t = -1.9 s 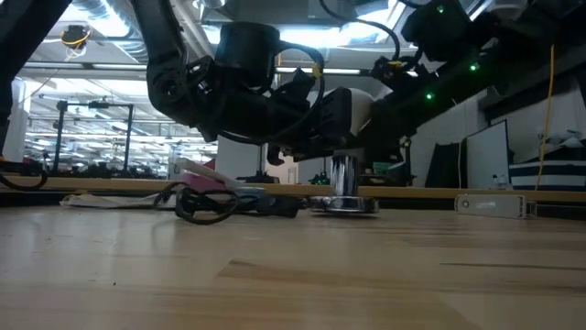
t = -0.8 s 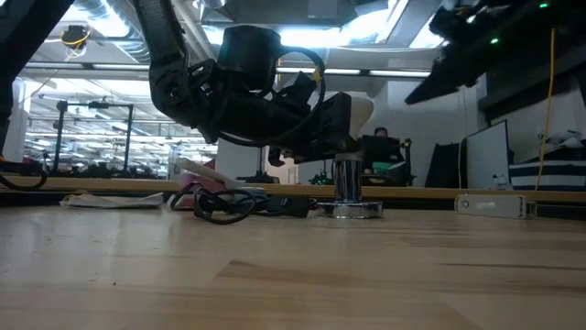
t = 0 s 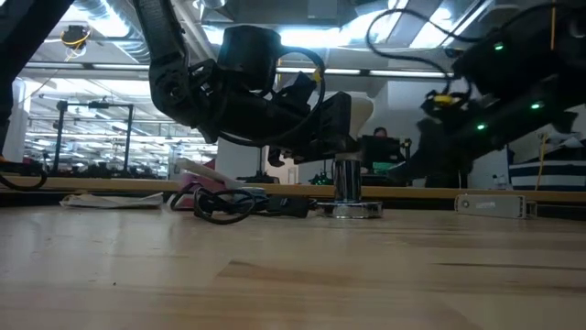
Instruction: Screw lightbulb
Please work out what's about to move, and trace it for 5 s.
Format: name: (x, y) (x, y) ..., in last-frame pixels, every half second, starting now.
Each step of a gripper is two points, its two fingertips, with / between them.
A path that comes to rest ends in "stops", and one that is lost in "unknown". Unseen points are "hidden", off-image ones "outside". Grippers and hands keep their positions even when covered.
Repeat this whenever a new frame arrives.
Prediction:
white light bulb: (349, 116) (351, 117) (356, 115) (356, 115) (355, 108) (355, 102) (357, 115) (359, 111) (359, 110) (362, 112) (360, 103)
chrome lamp base: (349, 191) (344, 192) (339, 188) (332, 186) (334, 178) (340, 172) (342, 186) (353, 193) (348, 191) (330, 184) (336, 176)
black power cord: (242, 204) (239, 204) (232, 204) (224, 203) stops
robot's left gripper: (345, 152)/(357, 146) (345, 151)/(358, 145) (345, 150)/(357, 146) (343, 150)/(355, 146) (345, 140)/(357, 135) (347, 139)/(359, 132) (349, 150)/(362, 144) (355, 152)/(368, 147) (351, 152)/(365, 148) (347, 152)/(361, 149) (348, 133)/(361, 127)
robot's right gripper: (398, 165)/(401, 167) (366, 195)/(369, 195) (360, 194)/(364, 195) (351, 179)/(354, 180) (365, 159)/(368, 160) (389, 148)/(392, 148) (387, 151)/(390, 151) (382, 184)/(385, 183) (368, 204)/(371, 205) (355, 184)/(358, 187) (366, 159)/(369, 160)

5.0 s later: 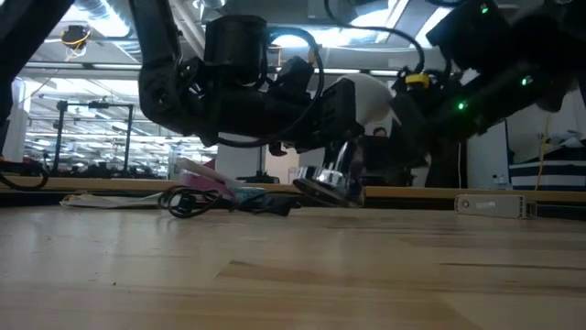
white light bulb: (360, 103) (346, 122) (365, 118) (380, 114) (378, 111) (377, 112) (378, 111) (383, 109) (388, 107) (380, 110) (375, 111)
chrome lamp base: (336, 176) (332, 179) (345, 183) (359, 187) (375, 192) (374, 192) (372, 192) (366, 189) (360, 186) (363, 188) (366, 190)
black power cord: (227, 201) (237, 201) (242, 201) (249, 201) (258, 201) (258, 201) (256, 201) (258, 201) (260, 201) (268, 200) (274, 199)
robot's left gripper: (348, 133)/(361, 127) (339, 143)/(350, 136) (363, 153)/(374, 146) (371, 160)/(383, 154) (374, 165)/(387, 159) (373, 165)/(386, 159) (371, 166)/(383, 161) (371, 164)/(384, 159) (369, 166)/(381, 162) (364, 166)/(377, 163) (371, 146)/(384, 140)
robot's right gripper: (366, 159)/(369, 160) (373, 120)/(375, 121) (383, 135)/(385, 135) (388, 142)/(390, 142) (395, 158)/(397, 158) (408, 196)/(411, 194) (393, 207)/(396, 206) (394, 206)/(396, 206) (389, 201)/(391, 201) (360, 147)/(362, 150) (385, 114)/(387, 115)

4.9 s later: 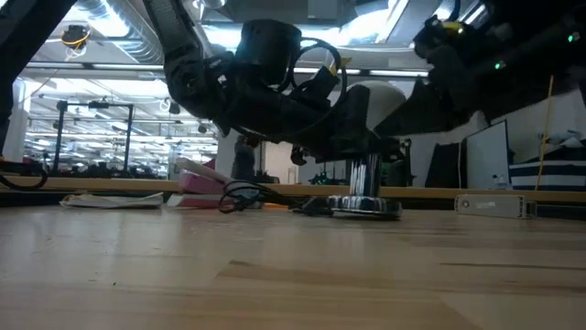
white light bulb: (374, 112) (379, 107) (384, 102) (383, 101) (382, 102) (383, 101) (384, 100) (385, 99) (389, 97) (392, 96) (393, 95)
chrome lamp base: (365, 190) (369, 190) (374, 191) (377, 192) (380, 193) (383, 193) (386, 193) (387, 192) (378, 189) (370, 186) (363, 185)
black power cord: (274, 199) (276, 200) (279, 201) (281, 201) (284, 201) (287, 201) (290, 201) (292, 201) (289, 200) (287, 200) (284, 200)
robot's left gripper: (371, 148)/(383, 142) (380, 144)/(393, 137) (381, 145)/(395, 138) (381, 146)/(395, 139) (381, 147)/(395, 139) (382, 147)/(396, 139) (385, 142)/(399, 134) (387, 146)/(400, 138) (387, 146)/(401, 137) (382, 148)/(395, 142) (373, 148)/(387, 145)
robot's right gripper: (375, 119)/(377, 121) (403, 135)/(405, 135) (409, 166)/(410, 164) (407, 166)/(407, 164) (402, 184)/(402, 184) (411, 187)/(412, 187) (409, 183)/(410, 184) (409, 184)/(410, 185) (400, 203)/(401, 204) (386, 195)/(387, 197) (385, 176)/(386, 181)

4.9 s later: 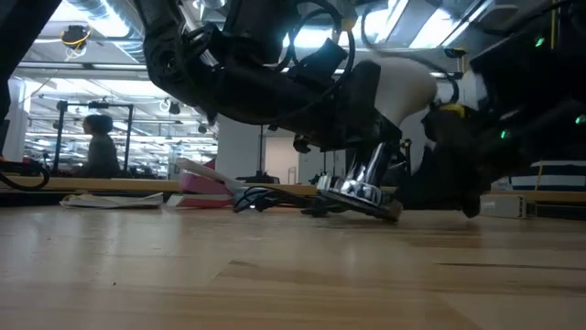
white light bulb: (395, 94) (389, 98) (383, 101) (379, 101) (380, 101) (380, 101) (381, 100) stops
chrome lamp base: (363, 184) (361, 186) (366, 189) (379, 192) (381, 193) (381, 193) (382, 194) (386, 194) (377, 192) (367, 189) (365, 189)
black power cord: (285, 200) (283, 200) (284, 200) (288, 200) (290, 201) (290, 201) (291, 201) (294, 201) stops
robot's left gripper: (377, 148)/(391, 143) (372, 145)/(386, 142) (375, 140)/(390, 135) (383, 148)/(397, 140) (380, 154)/(395, 147) (378, 156)/(393, 151) (381, 155)/(395, 149) (385, 150)/(399, 143) (371, 153)/(387, 149) (369, 152)/(384, 149) (377, 130)/(393, 124)
robot's right gripper: (391, 190)/(393, 194) (375, 156)/(377, 161) (382, 167)/(384, 171) (382, 167)/(384, 171) (382, 169)/(384, 172) (401, 182)/(402, 185) (411, 176)/(414, 176) (397, 206)/(400, 205) (393, 203)/(396, 205) (383, 186)/(386, 189) (409, 156)/(411, 157)

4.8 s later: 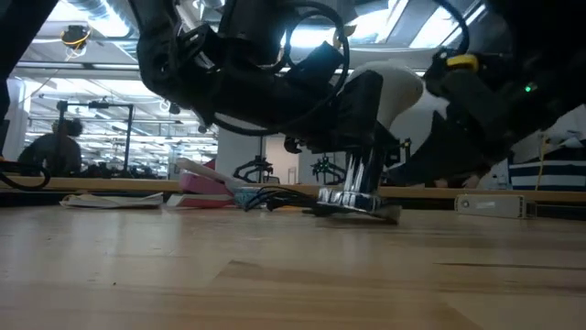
chrome lamp base: (362, 188) (371, 191) (380, 193) (387, 195) (380, 195) (368, 194) stops
black power cord: (294, 200) (301, 200) (308, 200) (314, 201) (378, 207) (490, 219) (518, 224) stops
robot's left gripper: (374, 141)/(389, 137) (391, 132)/(405, 124) (387, 150)/(402, 143) (388, 150)/(402, 143) (382, 150)/(397, 144) (371, 150)/(387, 147) stops
robot's right gripper: (394, 167)/(397, 169) (410, 153)/(413, 154) (403, 182)/(405, 181) (398, 198)/(400, 195) (403, 207)/(404, 205) (397, 182)/(397, 184) (391, 168)/(392, 168) (411, 160)/(413, 159) (398, 193)/(400, 192) (391, 187)/(393, 187) (393, 178)/(395, 177)

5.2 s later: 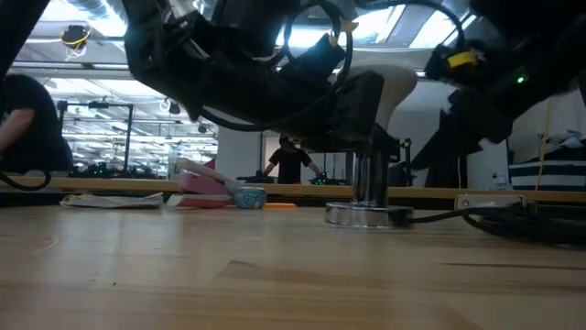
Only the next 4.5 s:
chrome lamp base: (369, 194) (366, 192) (365, 191) (365, 192) (362, 190) (358, 187) (348, 181) (348, 180) (352, 183) (357, 188)
black power cord: (520, 224) (515, 224) (505, 225) (496, 225) (495, 225) (494, 225) (472, 222) (461, 223) (454, 225) (455, 224)
robot's left gripper: (373, 145)/(389, 143) (376, 140)/(393, 136) (372, 141)/(388, 136) (369, 143)/(384, 139) (374, 141)/(390, 135) (372, 142)/(388, 137) (367, 147)/(383, 144) (376, 138)/(392, 135) (375, 134)/(391, 130) (368, 140)/(392, 126)
robot's right gripper: (412, 157)/(413, 156) (418, 177)/(420, 175) (403, 192)/(404, 192) (394, 175)/(395, 176) (411, 179)/(411, 177) (392, 207)/(393, 205) (383, 201)/(384, 201) (382, 174)/(381, 176) (394, 136)/(393, 137) (407, 125)/(406, 127)

